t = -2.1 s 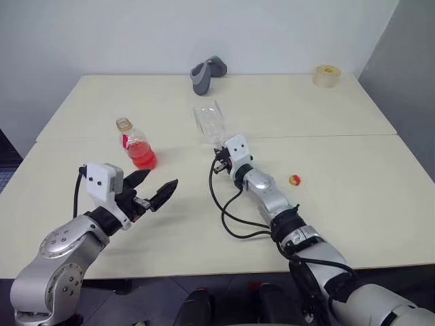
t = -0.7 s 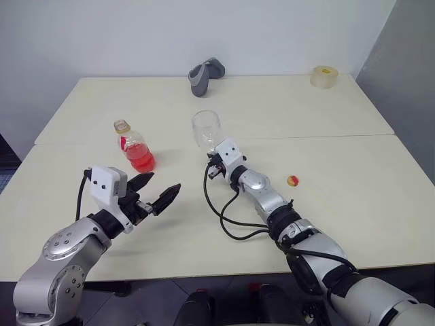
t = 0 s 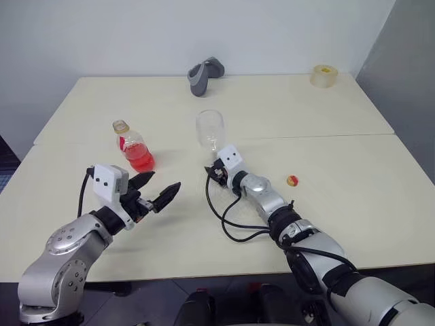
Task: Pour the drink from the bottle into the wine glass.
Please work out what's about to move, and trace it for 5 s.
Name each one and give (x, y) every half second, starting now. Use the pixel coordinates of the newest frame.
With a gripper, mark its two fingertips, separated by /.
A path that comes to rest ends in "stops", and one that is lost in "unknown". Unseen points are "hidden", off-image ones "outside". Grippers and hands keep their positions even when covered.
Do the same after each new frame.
plastic bottle of red drink: (137, 145) (137, 145) (137, 145) (137, 145) (137, 145) (137, 145) (138, 145) (142, 142) (151, 132) (170, 106) (175, 95)
left gripper: (155, 171)/(181, 182) (149, 169)/(175, 179) (102, 170)/(134, 171) (115, 155)/(144, 159) (122, 144)/(151, 149) (127, 141)/(156, 147) (132, 139)/(159, 144) (134, 134)/(158, 139) (142, 124)/(165, 131) (164, 98)/(184, 110) (172, 86)/(188, 102)
right gripper: (205, 167)/(222, 154) (220, 177)/(239, 160) (228, 203)/(239, 174) (217, 188)/(230, 157) (212, 182)/(227, 151) (212, 181)/(227, 150) (212, 180)/(228, 148) (213, 177)/(230, 146) (213, 167)/(231, 136) (216, 141)/(236, 116) (215, 128)/(237, 106)

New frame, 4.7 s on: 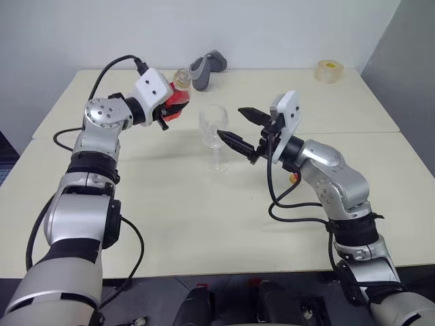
plastic bottle of red drink: (175, 96) (175, 95) (175, 94) (176, 92) (177, 90) (177, 89) (177, 85) (177, 82) (176, 80) (174, 79) (174, 77)
left gripper: (170, 88)/(189, 102) (173, 85)/(187, 102) (176, 83)/(185, 103) (179, 81)/(184, 103) (181, 79)/(183, 101) (183, 78)/(182, 100) (184, 75)/(181, 97) (184, 72)/(180, 94) (183, 71)/(178, 93) (182, 70)/(177, 92) (182, 67)/(177, 89)
right gripper: (217, 131)/(238, 109) (215, 126)/(236, 104) (212, 122)/(234, 99) (211, 117)/(232, 93) (211, 117)/(232, 94) (209, 117)/(231, 93) stops

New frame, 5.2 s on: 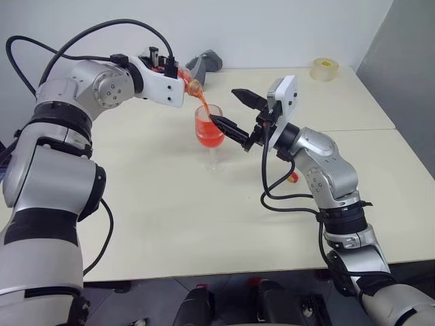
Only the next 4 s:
plastic bottle of red drink: (175, 75) (177, 74) (173, 62) (135, 77) (117, 130) (125, 145) stops
left gripper: (182, 66)/(177, 88) (181, 63)/(181, 85) (165, 58)/(182, 75) (126, 75)/(150, 81) (108, 127)/(131, 127) (116, 140)/(140, 141) (116, 145)/(149, 147) (110, 167)/(139, 168) (131, 196)/(159, 200)
right gripper: (209, 115)/(231, 90) (209, 114)/(231, 90) (209, 114)/(230, 90) (217, 170)/(232, 137) (219, 188)/(235, 159) (216, 178)/(234, 150) (216, 177)/(234, 148) (217, 179)/(235, 151) (258, 177)/(283, 164)

